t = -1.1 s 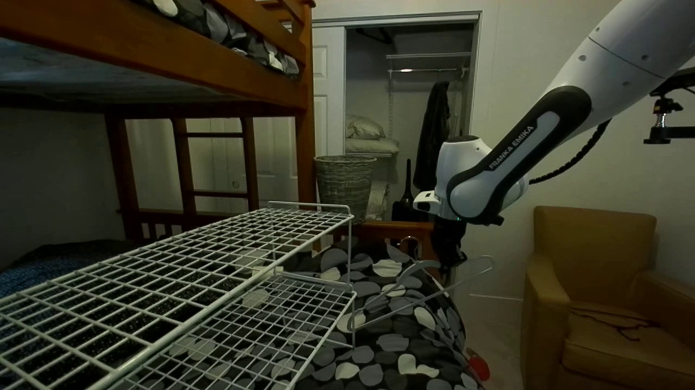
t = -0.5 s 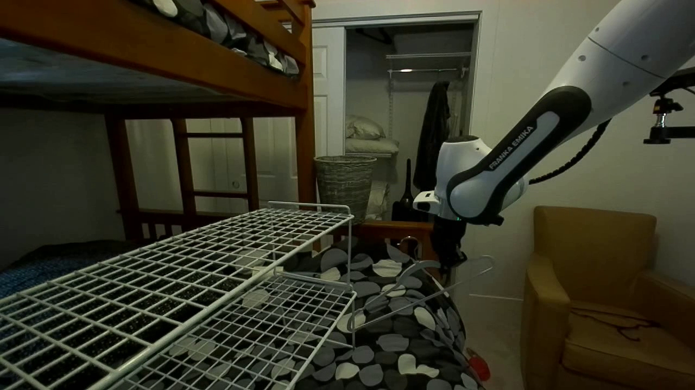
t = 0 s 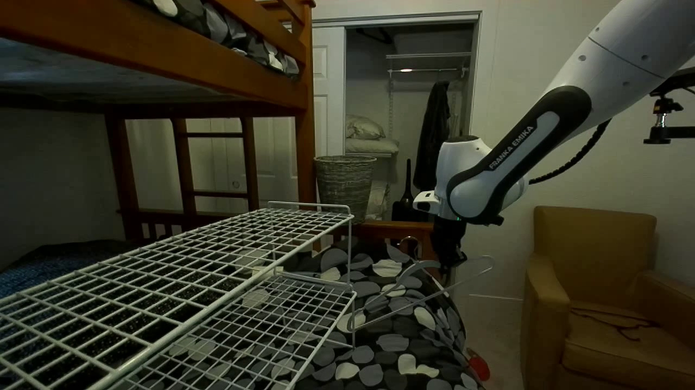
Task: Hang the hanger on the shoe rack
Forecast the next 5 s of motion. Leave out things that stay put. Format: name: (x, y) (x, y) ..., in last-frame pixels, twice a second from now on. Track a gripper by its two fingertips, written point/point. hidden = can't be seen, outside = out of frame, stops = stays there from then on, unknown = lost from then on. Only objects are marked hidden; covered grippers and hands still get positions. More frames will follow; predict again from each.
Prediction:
light gray clothes hanger: (419, 285) (419, 285) (419, 281) (419, 273) (427, 266) (440, 262) (439, 266) (426, 266) (406, 266) (399, 270) (386, 278)
gripper: (443, 272)/(444, 273) (443, 272)/(444, 273) (442, 269)/(443, 270) (441, 262)/(442, 263) (450, 250)/(451, 251) (463, 241)/(465, 242) (461, 238)/(463, 238) (452, 238)/(454, 238) (433, 239)/(434, 240) (431, 239)/(433, 240) (416, 249)/(418, 249)

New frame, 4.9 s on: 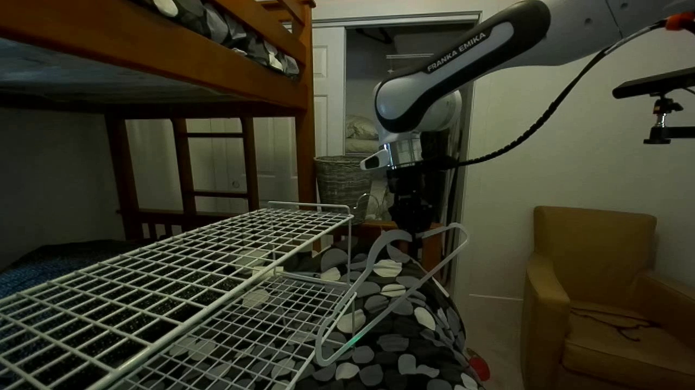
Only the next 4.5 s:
light gray clothes hanger: (387, 277) (382, 283) (377, 287) (373, 293) (370, 299) (365, 304) (354, 306) (349, 307) stops
gripper: (418, 248)/(419, 248) (413, 252)/(415, 252) (406, 254)/(408, 254) (402, 260)/(403, 260) (400, 263)/(405, 263) (390, 247)/(406, 247) (391, 204)/(409, 206) (390, 163)/(399, 166) (397, 146)/(405, 149) (398, 145)/(404, 148)

